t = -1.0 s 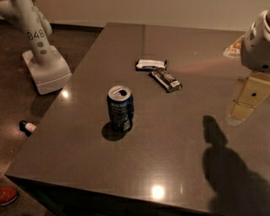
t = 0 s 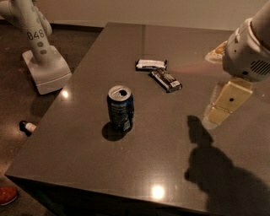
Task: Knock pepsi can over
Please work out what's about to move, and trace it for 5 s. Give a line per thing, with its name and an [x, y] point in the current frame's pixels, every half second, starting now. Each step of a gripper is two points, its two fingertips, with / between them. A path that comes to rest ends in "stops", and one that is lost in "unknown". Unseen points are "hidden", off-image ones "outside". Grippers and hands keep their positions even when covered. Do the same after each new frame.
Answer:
blue pepsi can: [121, 109] [121, 109] [121, 109] [121, 109] [120, 109] [120, 110] [119, 108] [130, 103] [147, 96] [171, 98] [189, 102]
robot gripper: [208, 126]/[208, 58] [181, 127]/[185, 63] [155, 128]/[163, 68] [134, 128]/[144, 74] [126, 124]/[134, 83] [118, 120]/[124, 93] [114, 116]/[121, 94] [126, 110]/[132, 88] [144, 103]/[148, 82] [169, 105]/[169, 84] [188, 110]/[185, 88]

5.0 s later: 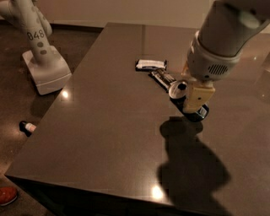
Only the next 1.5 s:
blue pepsi can: [189, 102] [190, 107] [184, 112] [177, 116]
robot gripper: [188, 110]/[185, 88] [191, 117]/[187, 95] [195, 132]/[186, 93] [199, 144]/[185, 89]

